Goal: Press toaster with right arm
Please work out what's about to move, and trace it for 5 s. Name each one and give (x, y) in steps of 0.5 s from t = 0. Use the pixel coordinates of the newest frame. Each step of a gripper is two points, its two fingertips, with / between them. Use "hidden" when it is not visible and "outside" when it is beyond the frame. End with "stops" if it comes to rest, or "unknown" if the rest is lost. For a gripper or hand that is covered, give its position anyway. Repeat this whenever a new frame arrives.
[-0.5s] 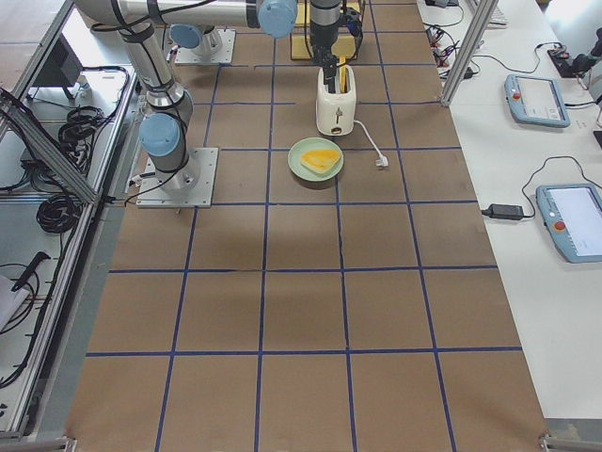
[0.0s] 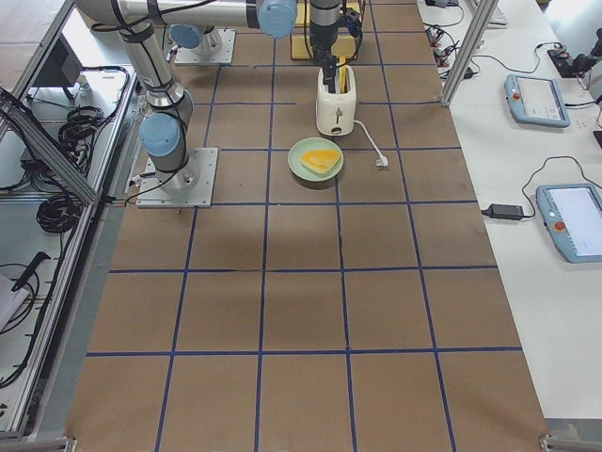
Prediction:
robot gripper: (328, 85)/(328, 81) (330, 89)/(335, 90) (332, 94)/(340, 99) (334, 103)/(339, 106) (335, 112)/(339, 113) (335, 118)/(339, 119) (336, 120)/(339, 121) (335, 108)/(338, 107) (334, 95)/(336, 94) (329, 92)/(331, 90) (322, 92)/(324, 90)

